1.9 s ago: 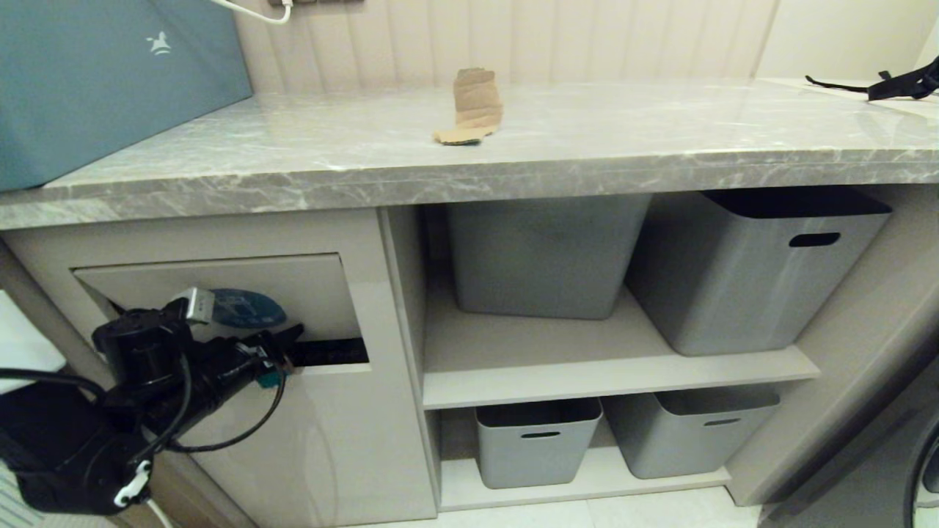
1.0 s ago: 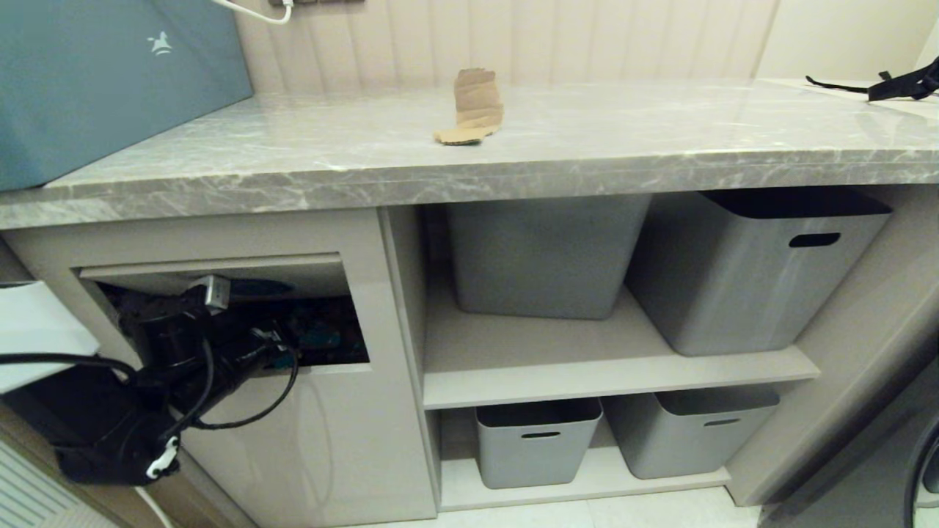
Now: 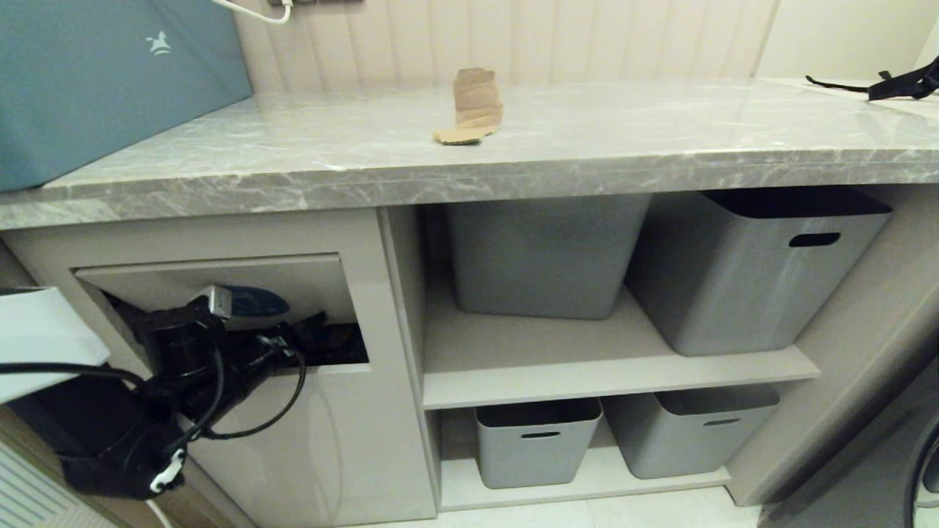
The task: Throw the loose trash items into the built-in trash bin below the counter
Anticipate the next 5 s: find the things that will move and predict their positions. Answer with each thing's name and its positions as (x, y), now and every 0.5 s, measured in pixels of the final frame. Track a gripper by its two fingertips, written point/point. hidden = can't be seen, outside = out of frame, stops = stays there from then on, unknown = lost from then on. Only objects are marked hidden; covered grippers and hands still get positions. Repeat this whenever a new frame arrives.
brown cardboard scrap: (472, 107) (472, 107) (472, 107) (472, 108) (472, 109) (472, 110) (472, 131) (473, 189) (475, 247) (475, 276) (475, 283)
bin flap with blue label: (217, 293) (222, 308) (222, 310) (223, 312) (223, 313) (224, 314) (229, 327) (250, 362) (272, 396) (284, 414) (286, 418)
robot's left gripper: (271, 338)/(321, 314) (227, 350)/(286, 323) (185, 367)/(223, 356) (143, 410)/(145, 411) outside outside outside outside outside outside (37, 481)/(39, 483)

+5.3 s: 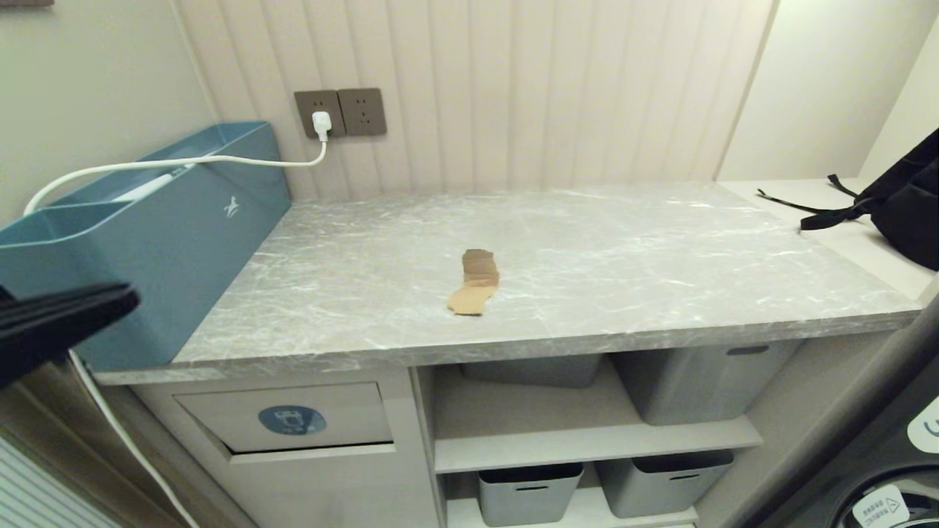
brown cardboard scrap: (475, 283) (475, 283) (475, 283) (475, 283) (475, 283) (467, 285) (459, 286) (411, 295) (219, 368) (99, 491) (69, 520)
bin flap with blue label: (286, 418) (286, 418) (286, 418) (286, 418) (286, 418) (286, 418) (286, 418) (286, 418) (286, 418) (283, 413) (272, 395)
robot's left gripper: (148, 286)/(152, 290) (398, 181)/(436, 201) (447, 215)/(490, 241) (468, 219)/(512, 246) (471, 235)/(515, 261) (480, 246)/(504, 260) (492, 251)/(493, 251) (449, 266)/(451, 267) (232, 312)/(234, 312) (137, 427)/(140, 428) (123, 477)/(127, 477)

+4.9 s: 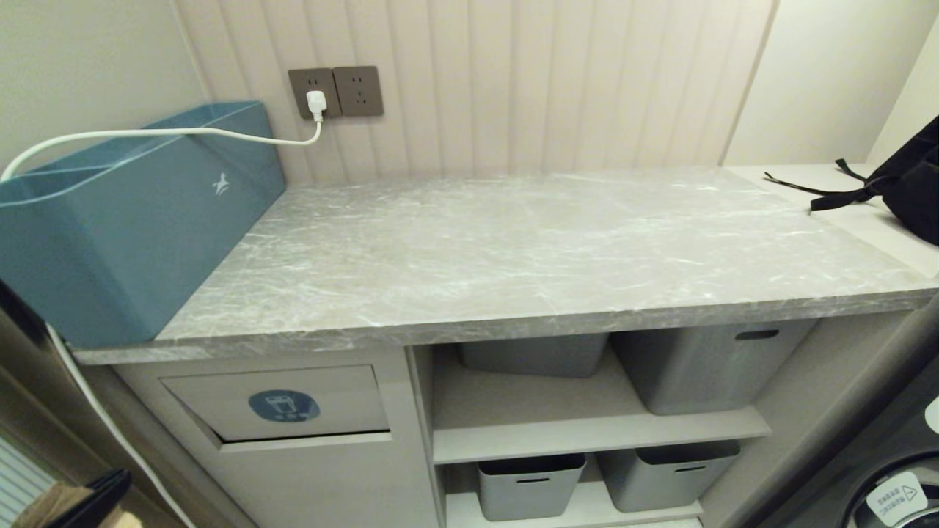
brown cardboard scrap: (70, 519) (65, 521) (117, 491) (178, 456) (208, 440) (202, 415) (185, 397) (207, 381) (236, 365) (265, 349) (276, 341)
bin flap with blue label: (277, 403) (257, 372) (236, 334) (224, 314) (223, 312) (223, 312) (223, 312) (222, 309) (220, 303) (218, 297) (217, 291)
robot's left gripper: (122, 465)/(125, 465) (124, 483)/(127, 484) (142, 421)/(145, 421) (191, 403)/(193, 403) (218, 397)/(221, 397) (220, 373)/(222, 373) (197, 365)/(199, 365) (221, 367)/(223, 367) (262, 336)/(264, 335) (270, 324)/(272, 323) (272, 318)/(274, 318)

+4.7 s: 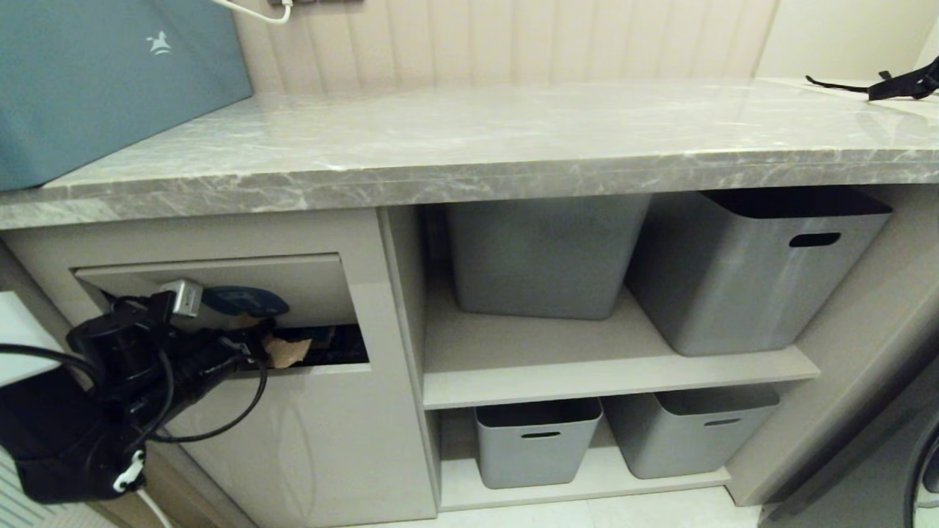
brown cardboard scrap: (274, 343) (277, 340) (279, 337) (281, 338) (284, 340) (282, 339) (279, 338) (277, 340) (273, 331) (269, 318) (271, 317)
robot's left gripper: (270, 321)/(272, 320) (273, 316)/(275, 316) (272, 317)/(274, 317) (270, 321)/(272, 321) (276, 328)/(278, 328) (273, 327)/(275, 326) (253, 321)/(255, 321) (241, 319)/(243, 318) (248, 312)/(249, 311) (241, 313)/(243, 312) (236, 311)/(238, 310)

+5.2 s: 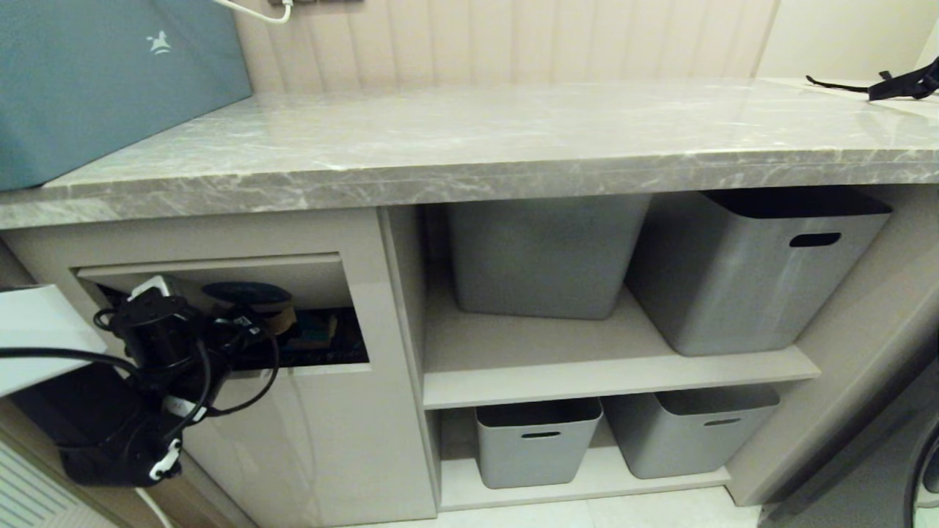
brown cardboard scrap: (271, 317) (270, 317) (282, 314) (289, 324) (288, 344) (292, 349) (299, 348) (305, 347) (303, 336) (300, 335) (300, 344)
robot's left gripper: (237, 307)/(239, 306) (236, 308)/(238, 307) (243, 303)/(245, 302) (252, 302)/(254, 301) (256, 327)/(258, 326) (259, 338)/(262, 338) (265, 330)/(267, 330) (272, 330)/(274, 330) (267, 325)/(269, 325) (259, 316)/(261, 315) (263, 327)/(265, 326)

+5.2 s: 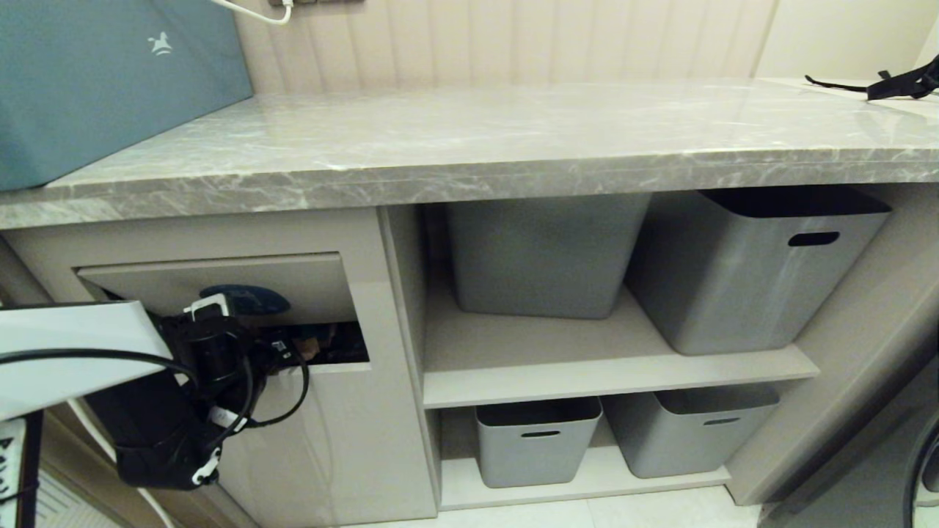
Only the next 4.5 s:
brown cardboard scrap: (301, 348) (299, 353) (296, 356) (291, 351) (284, 338) (288, 330) (298, 325) (304, 322) (315, 329) (321, 344)
robot's left gripper: (266, 330)/(268, 330) (266, 340)/(268, 339) (263, 344)/(265, 343) (255, 338)/(257, 337) (243, 316)/(245, 315) (252, 320)/(254, 319) (262, 311)/(264, 311) (278, 299)/(280, 299) (283, 317)/(285, 316) (290, 319)/(292, 318)

